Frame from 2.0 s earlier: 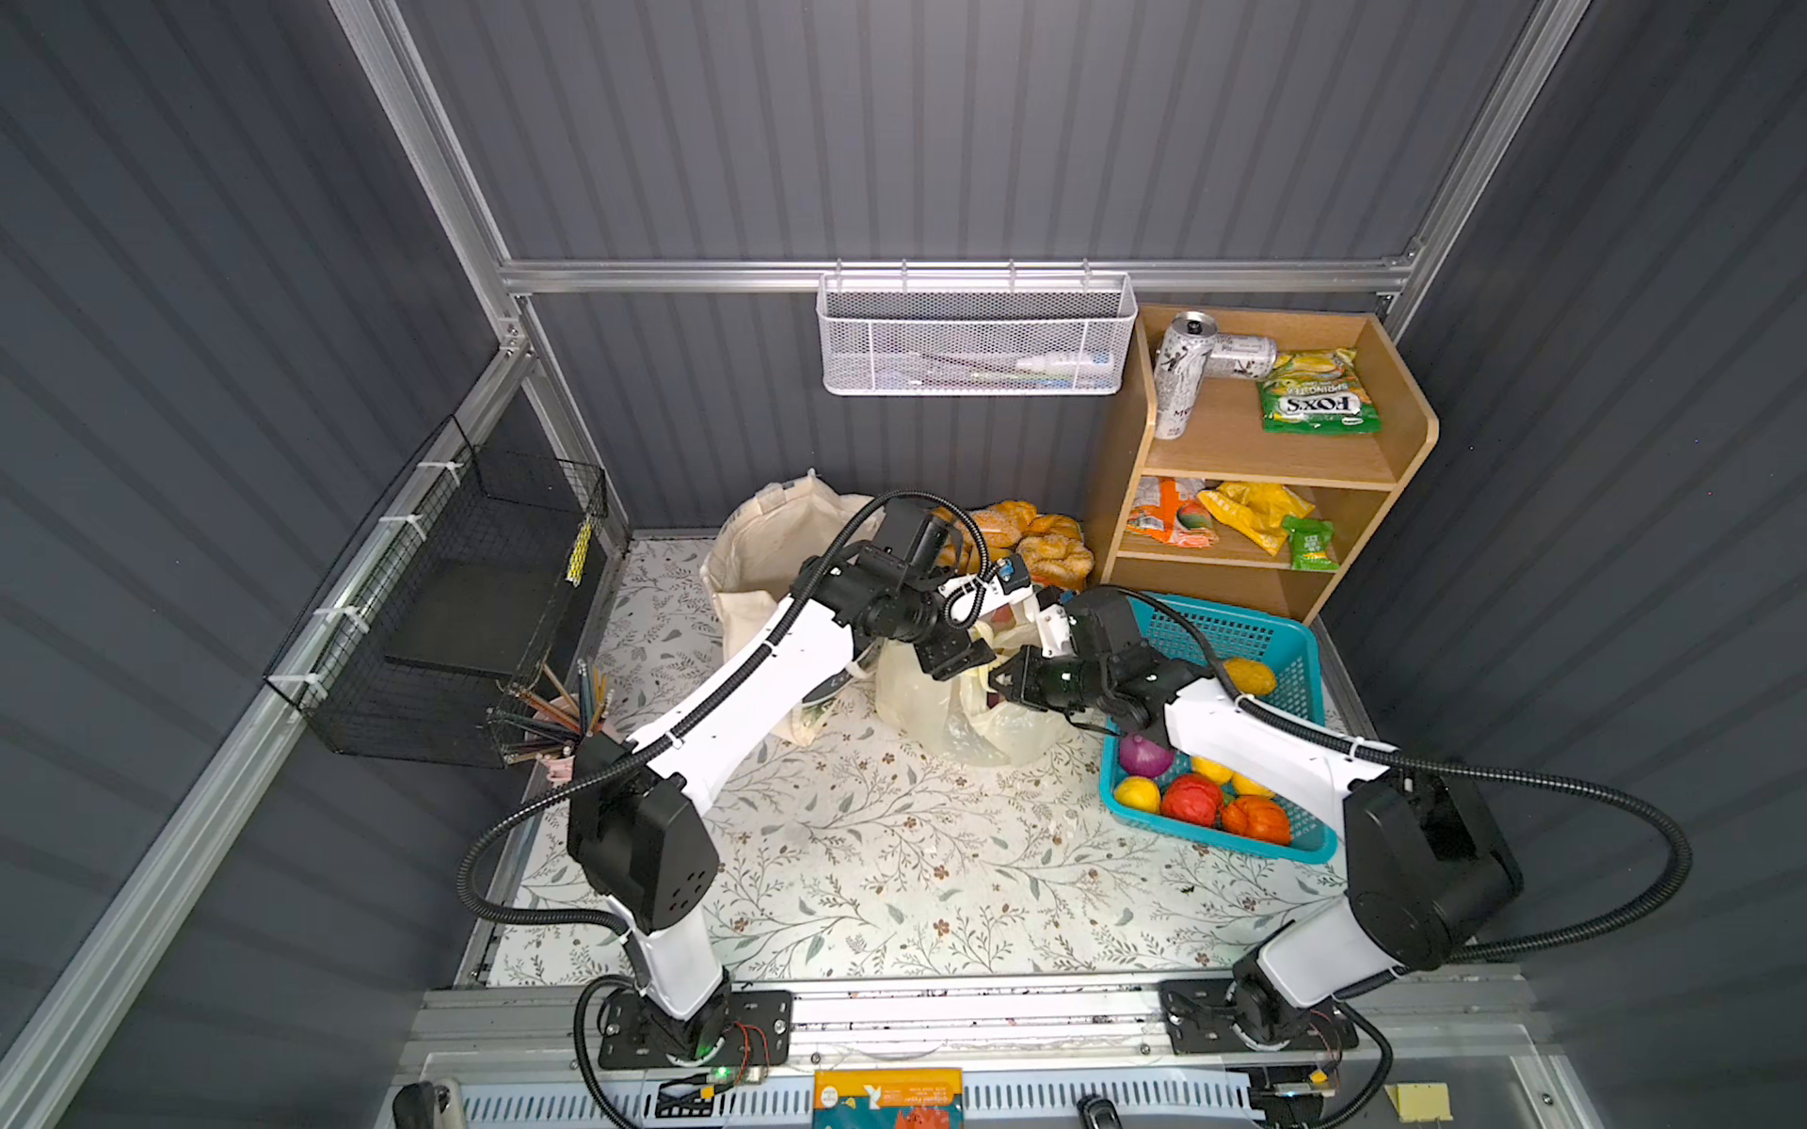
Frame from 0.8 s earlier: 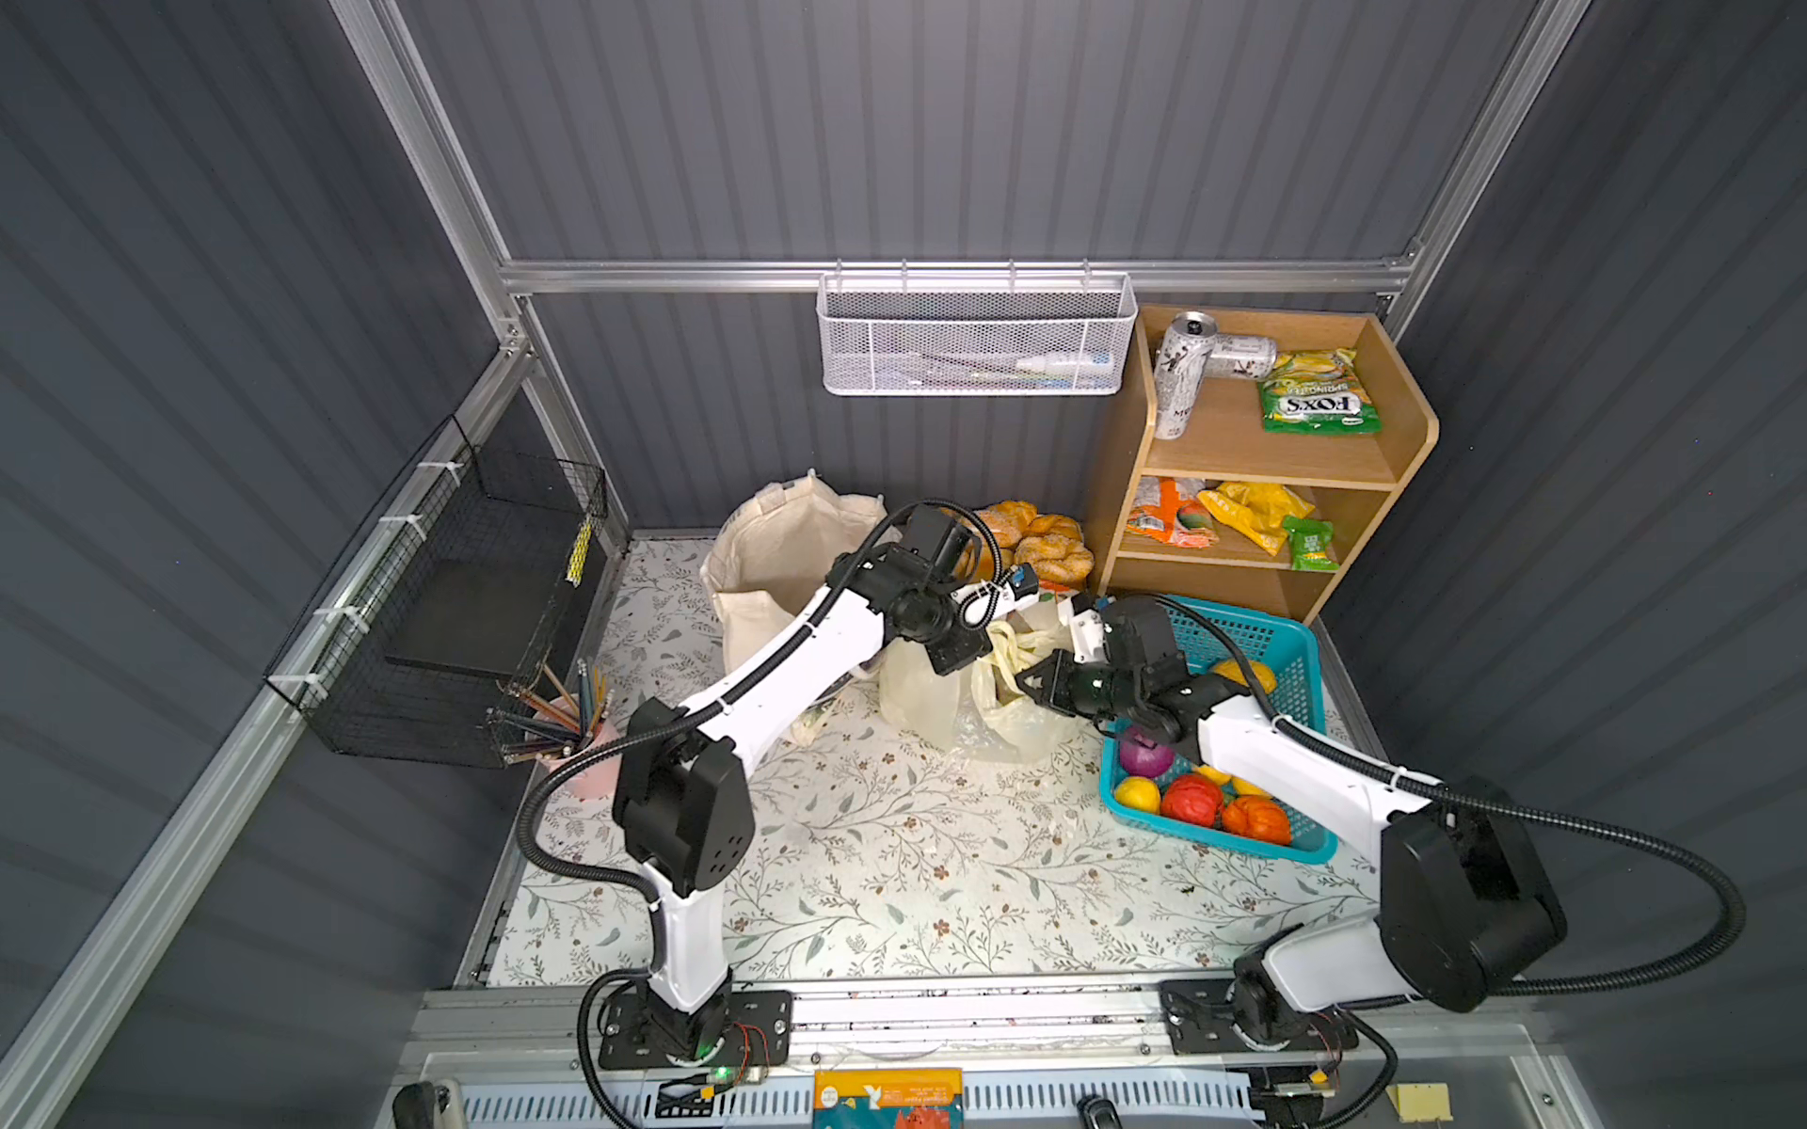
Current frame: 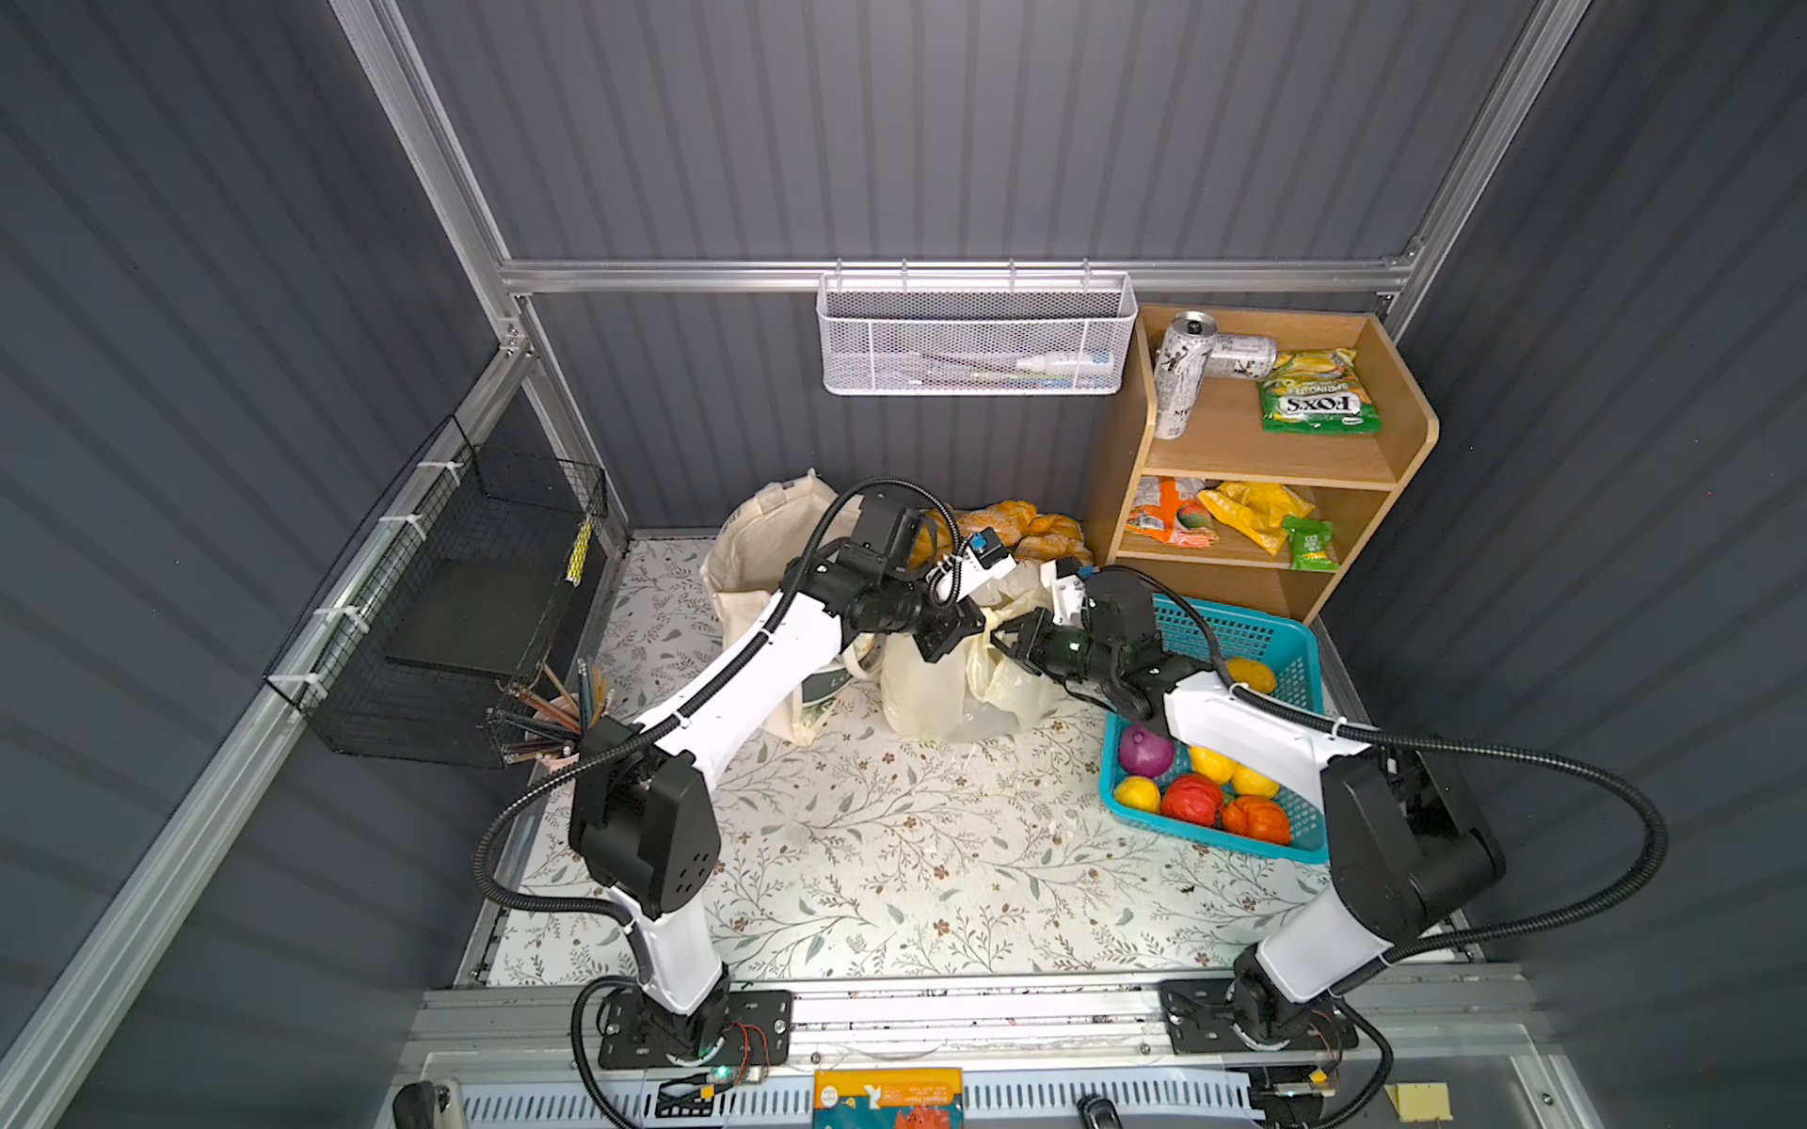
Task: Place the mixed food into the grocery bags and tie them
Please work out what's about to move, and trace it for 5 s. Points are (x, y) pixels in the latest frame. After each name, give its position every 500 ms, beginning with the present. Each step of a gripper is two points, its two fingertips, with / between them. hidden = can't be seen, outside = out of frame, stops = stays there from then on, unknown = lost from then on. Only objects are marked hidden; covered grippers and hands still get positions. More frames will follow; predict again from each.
robot's left gripper: (992, 627)/(992, 627) (994, 637)/(994, 637) (982, 652)/(982, 652) (981, 628)/(981, 628) (982, 624)/(982, 624) (984, 623)/(984, 623) (994, 634)/(994, 634) (996, 636)/(996, 636) (977, 638)/(993, 665) (941, 573)/(973, 603) (961, 629)/(985, 648)
robot's right gripper: (987, 633)/(988, 634) (975, 608)/(978, 612) (979, 620)/(991, 638) (1022, 639)/(1042, 666) (1010, 581)/(1027, 620) (980, 602)/(1001, 642) (957, 583)/(978, 622) (966, 602)/(969, 607) (978, 611)/(978, 612) (1000, 631)/(1000, 632) (1001, 625)/(1001, 626)

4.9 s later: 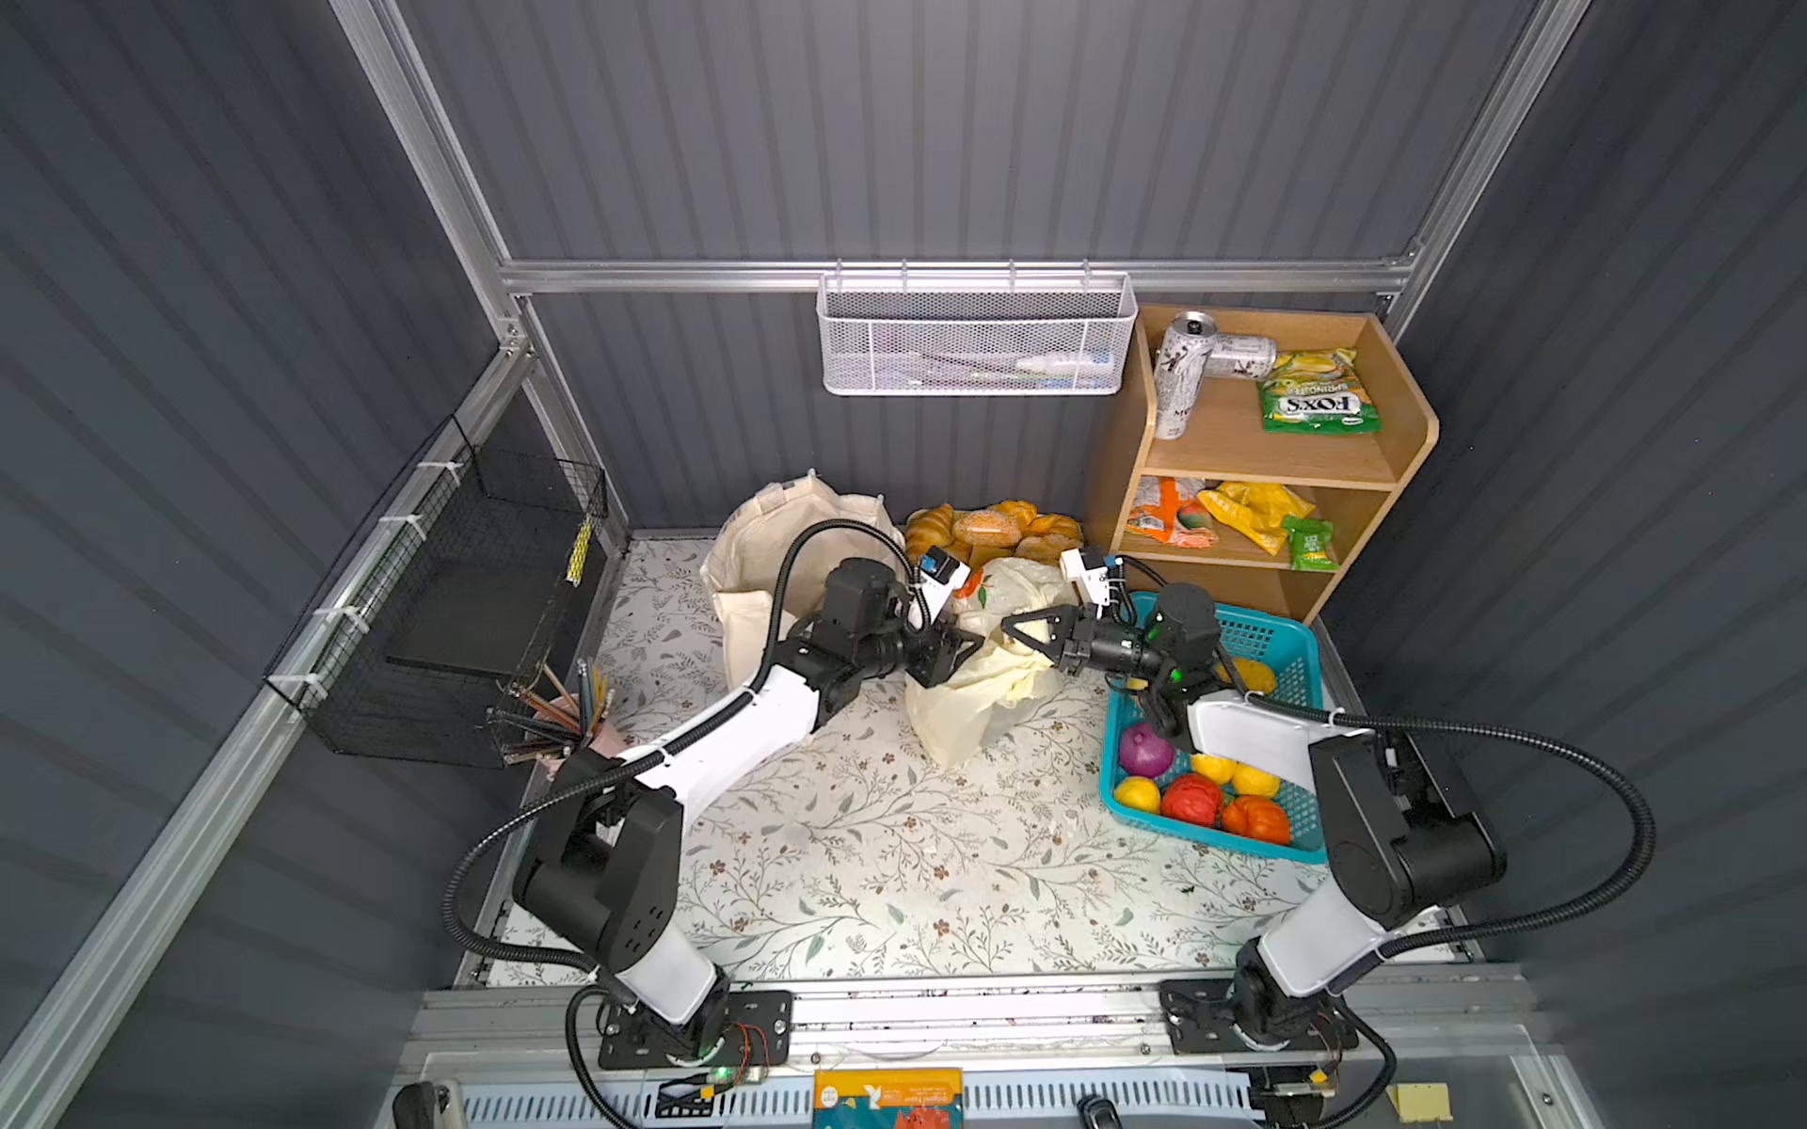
robot's left gripper: (956, 621)/(980, 639) (1006, 668)/(1027, 688) (932, 608)/(960, 627) (988, 617)/(1002, 628) (1000, 633)/(1010, 642) (1010, 641)/(1023, 653) (1013, 636)/(1024, 646) (1023, 636)/(1024, 637) (1018, 628)/(1018, 628) stops
robot's right gripper: (1002, 626)/(1002, 626) (1002, 626)/(1002, 627) (1006, 634)/(1006, 634) (1007, 631)/(1007, 631) (1009, 629)/(1009, 630) (1009, 629)/(1009, 630) (1010, 628)/(1010, 628) (1010, 628)/(1010, 629) (1036, 608)/(1032, 617) (1071, 648)/(1070, 659) (1044, 691)/(1048, 698)

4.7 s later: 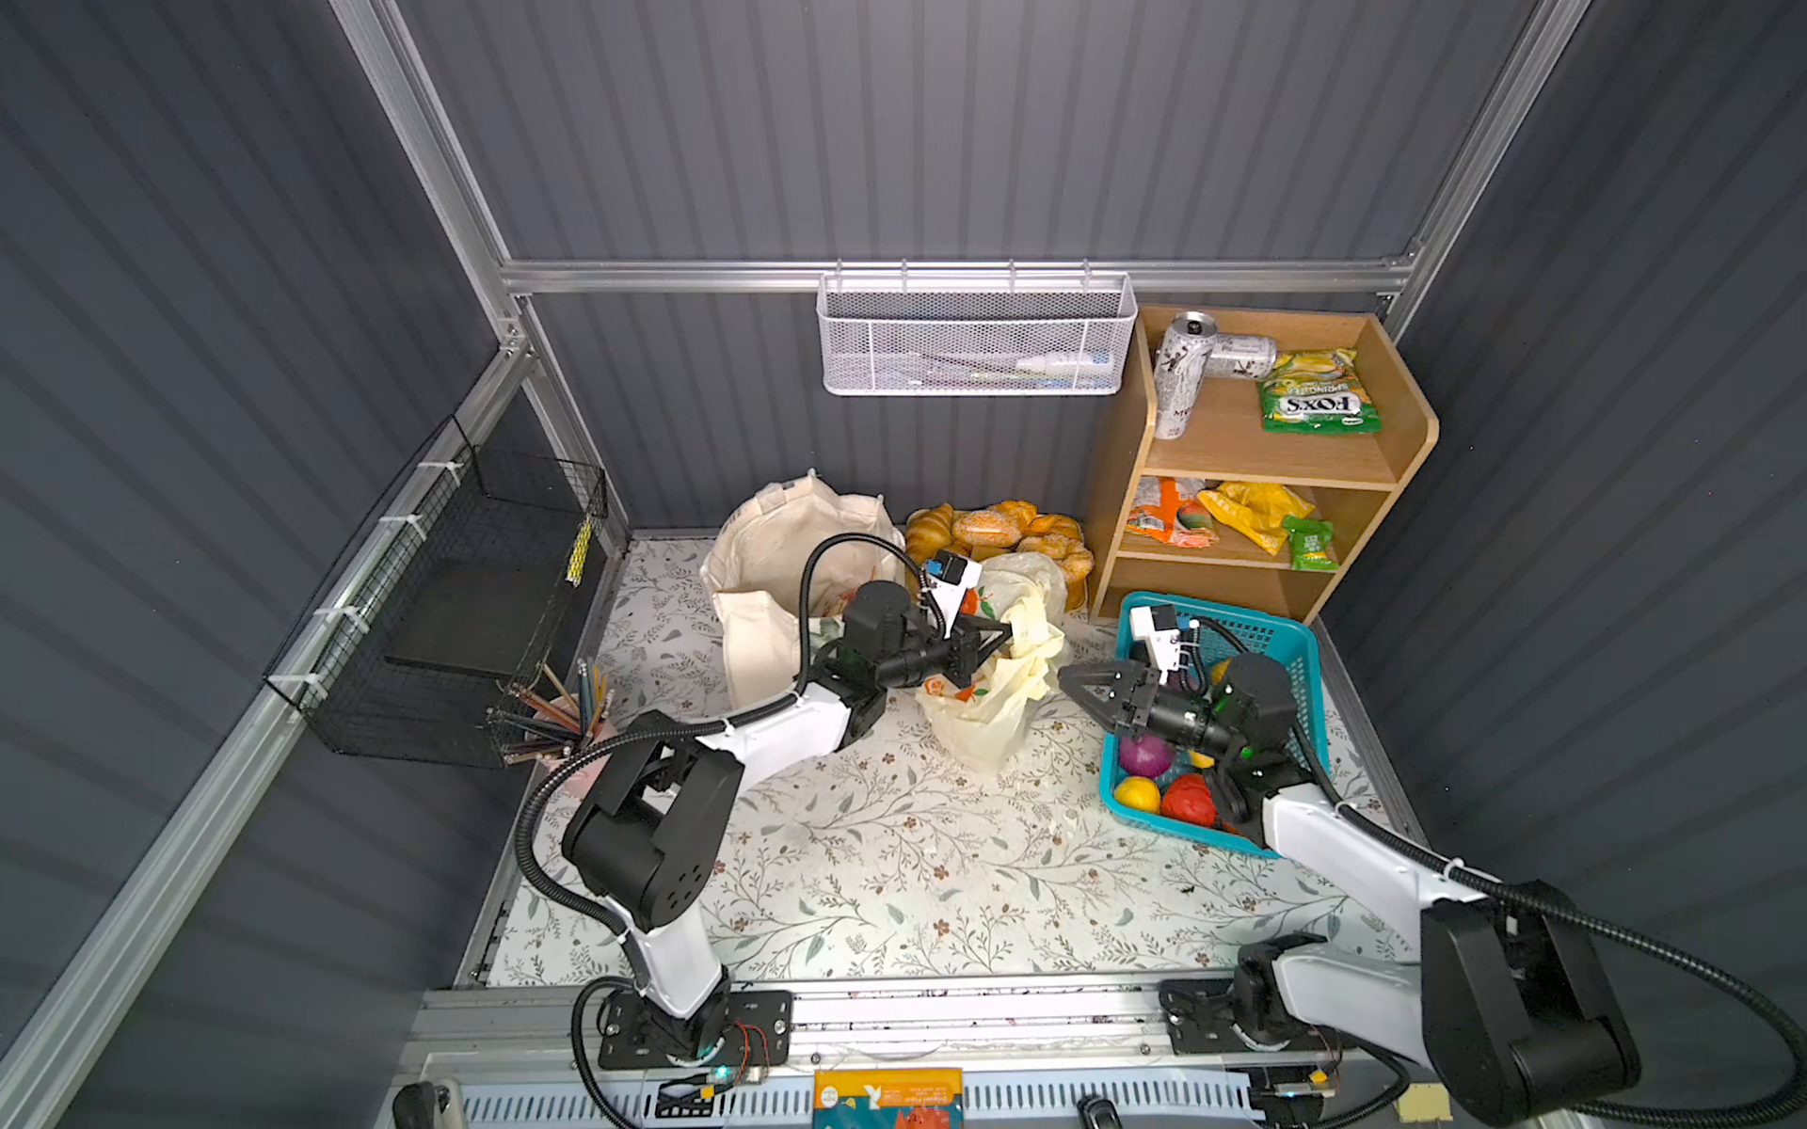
robot's left gripper: (1011, 630)/(1011, 630) (1011, 628)/(1011, 628) (1012, 626)/(1012, 626) (983, 599)/(983, 599) (981, 602)/(988, 607) (964, 600)/(981, 608) (944, 564)/(969, 576) (945, 569)/(969, 581) (950, 573)/(974, 585) (986, 592)/(1003, 603) (971, 630)/(990, 640)
robot's right gripper: (1059, 674)/(1060, 683) (1035, 692)/(1039, 699) (1026, 677)/(1026, 678) (1076, 683)/(1077, 684) (1084, 694)/(1084, 695) (1073, 700)/(1074, 701) (1075, 680)/(1090, 692) (1064, 608)/(1086, 624) (1014, 620)/(1029, 631) stops

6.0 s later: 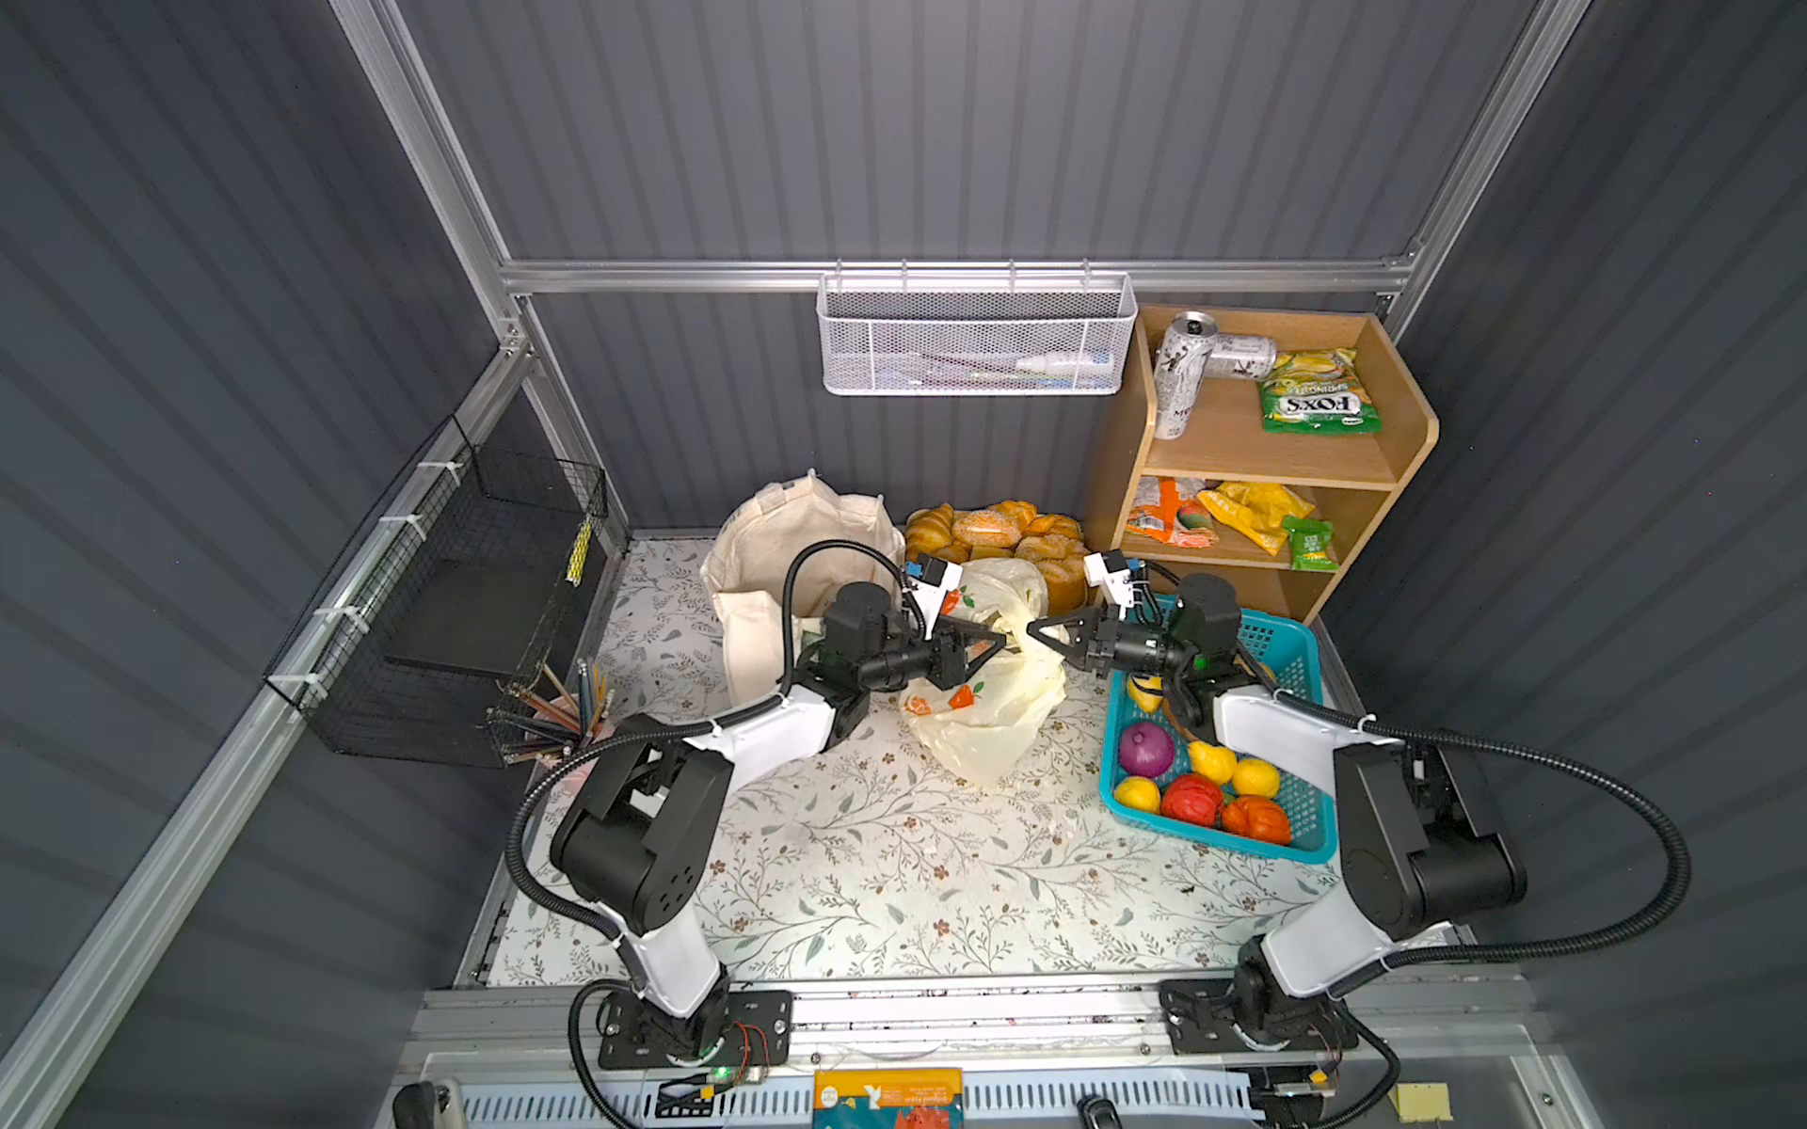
pale yellow plastic bag with orange print: (982, 677) (982, 677) (982, 677) (980, 675) (980, 675) (984, 672) (1014, 658) (1036, 649) (1036, 655) (1013, 664) (1008, 666)
robot's left gripper: (988, 631)/(1005, 641) (998, 622)/(1013, 630) (1007, 622)/(1007, 622) (1002, 628)/(1002, 628) (1001, 631)/(1001, 631) (1000, 629)/(1000, 629) (958, 554)/(958, 554) (940, 574)/(940, 574) (923, 583)/(923, 583) (934, 583)/(934, 583) (954, 604)/(954, 604)
robot's right gripper: (1028, 630)/(1028, 631) (1028, 629)/(1028, 629) (1034, 622)/(1035, 633) (1073, 667)/(1080, 678) (1034, 689)/(1044, 698) (1025, 672)/(1025, 672) (1099, 656)/(1100, 656) (1148, 637)/(1149, 638) (1152, 650)/(1152, 651) (1114, 661)/(1121, 670) (1075, 610)/(1117, 618)

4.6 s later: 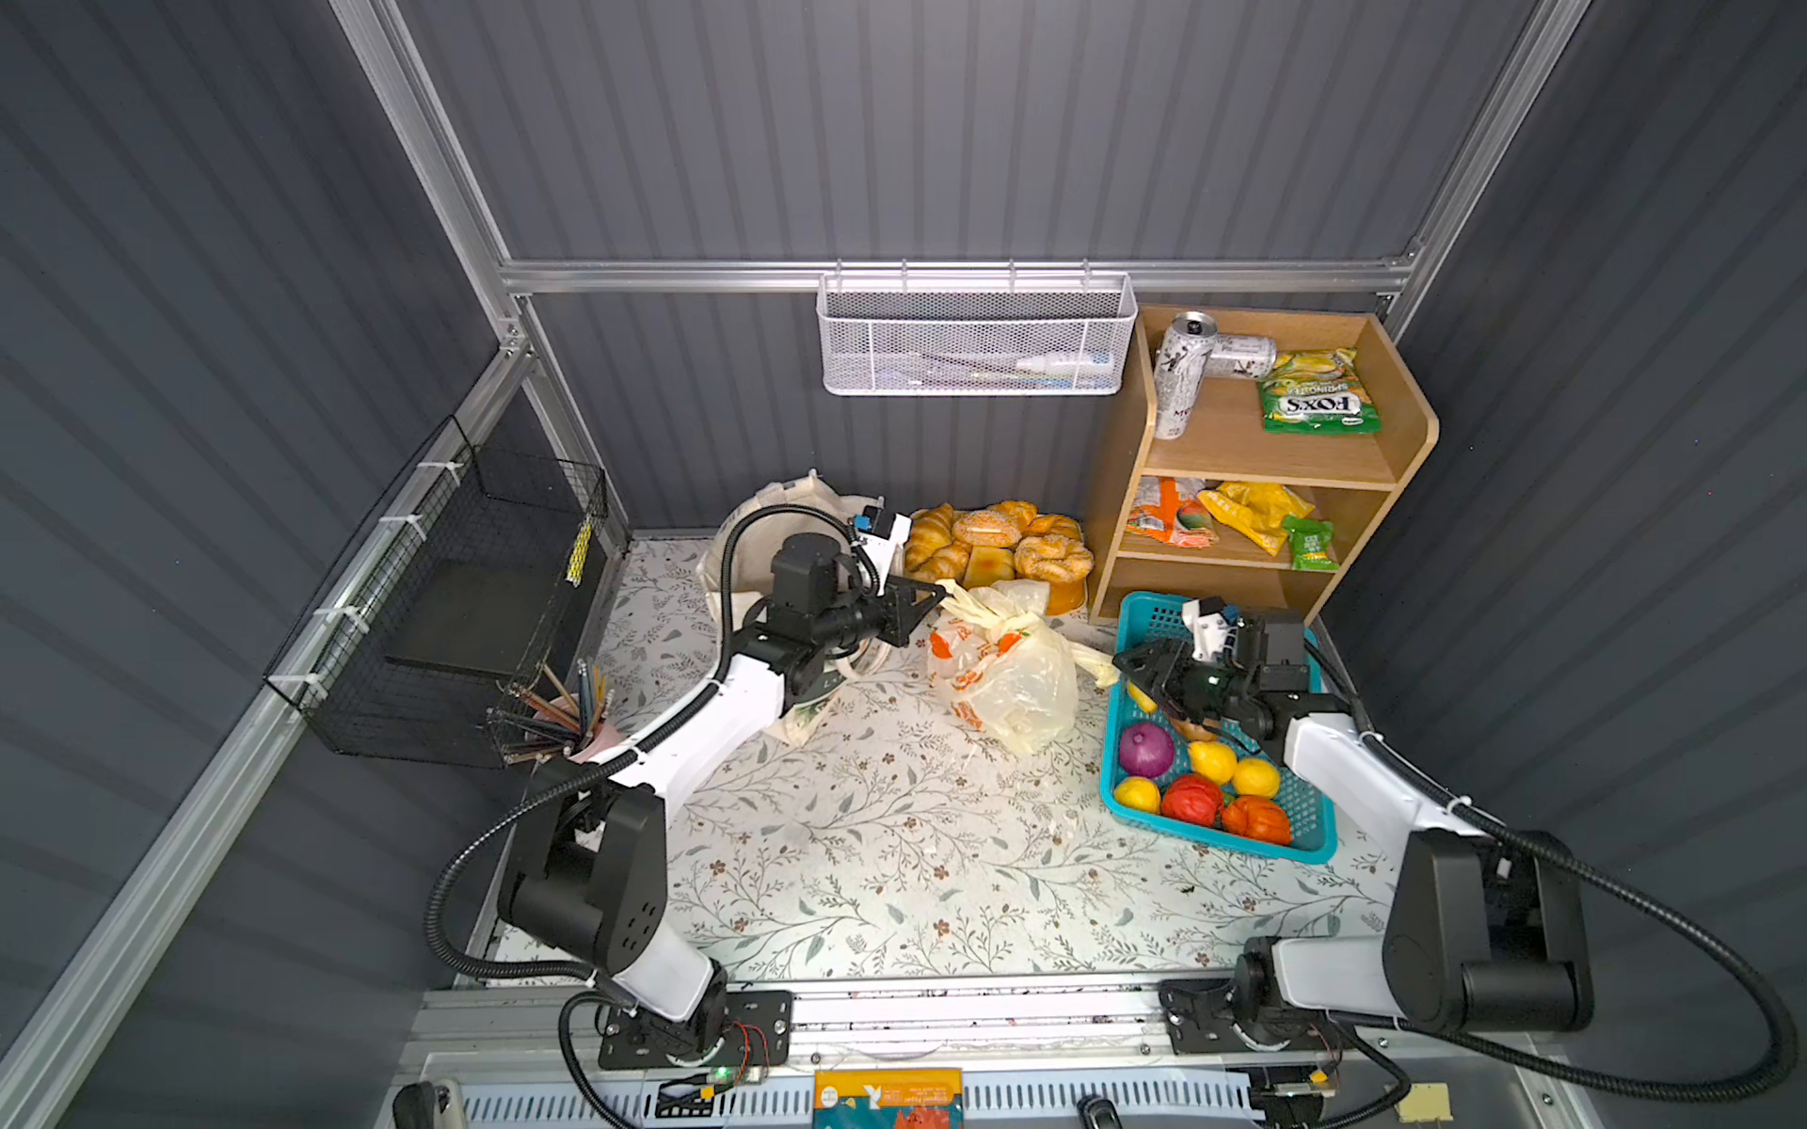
pale yellow plastic bag with orange print: (1008, 666) (1008, 666) (1008, 668) (1012, 654) (1018, 636) (1065, 596) (1076, 600) (1084, 601) (1086, 596) (1100, 568) (1090, 528)
cream canvas tote bag: (793, 604) (793, 604) (793, 604) (797, 609) (801, 614) (793, 604) (795, 605) (797, 606) (815, 614) (889, 654) (920, 660)
robot's left gripper: (943, 592)/(943, 592) (954, 605)/(954, 605) (955, 603)/(955, 603) (949, 583)/(969, 591) (876, 464)/(920, 482) (892, 589)/(929, 614) (871, 586)/(907, 611) (871, 561)/(913, 587) (897, 619)/(898, 619) (980, 655)/(981, 655) (963, 564)/(1013, 589)
robot's right gripper: (1115, 659)/(1133, 676) (1047, 605)/(1093, 607) (981, 640)/(1035, 625) (1003, 650)/(1007, 649) (1021, 622)/(1023, 622) (1086, 572)/(1087, 572) (1105, 578)/(1106, 578) (1105, 582)/(1107, 582) (1109, 576)/(1110, 576) (1123, 552)/(1124, 552) (1137, 489)/(1139, 490)

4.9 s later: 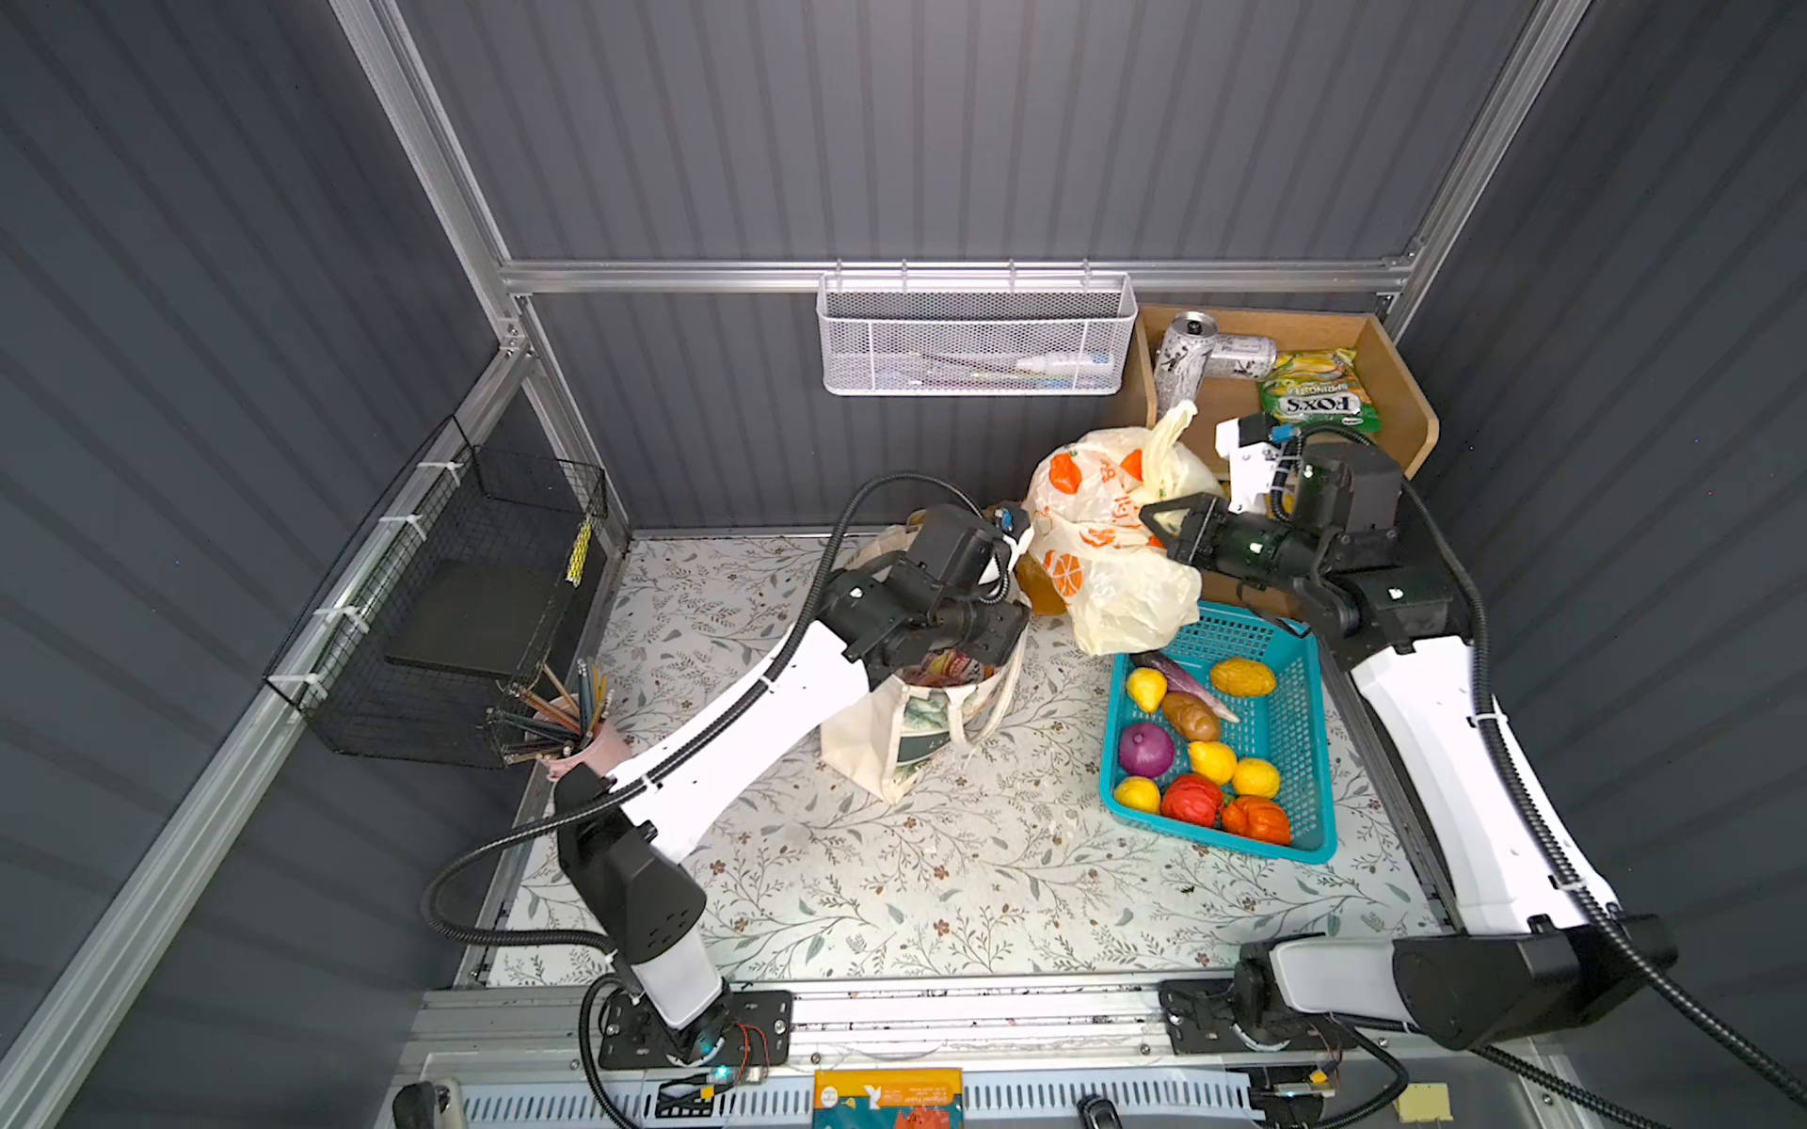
pale yellow plastic bag with orange print: (1118, 536) (980, 494) (931, 562) (927, 591) (918, 608) stops
robot's left gripper: (979, 596)/(1022, 621) (788, 536)/(843, 540) (816, 580)/(847, 581) (844, 582)/(845, 583) (845, 583)/(845, 583) (845, 582)/(845, 582) (848, 582)/(848, 582) (849, 581)/(849, 581) (847, 581)/(852, 581) (807, 500)/(880, 508) (718, 550)/(797, 545)
robot's right gripper: (1142, 512)/(1143, 512) (1008, 470)/(1009, 470) (943, 549)/(944, 549) (930, 599)/(931, 599) (911, 661)/(913, 661) (933, 602)/(968, 593) (886, 551)/(911, 548) (879, 651)/(899, 648) (883, 653)/(915, 648) (938, 516)/(992, 516) (1165, 575)/(1235, 592)

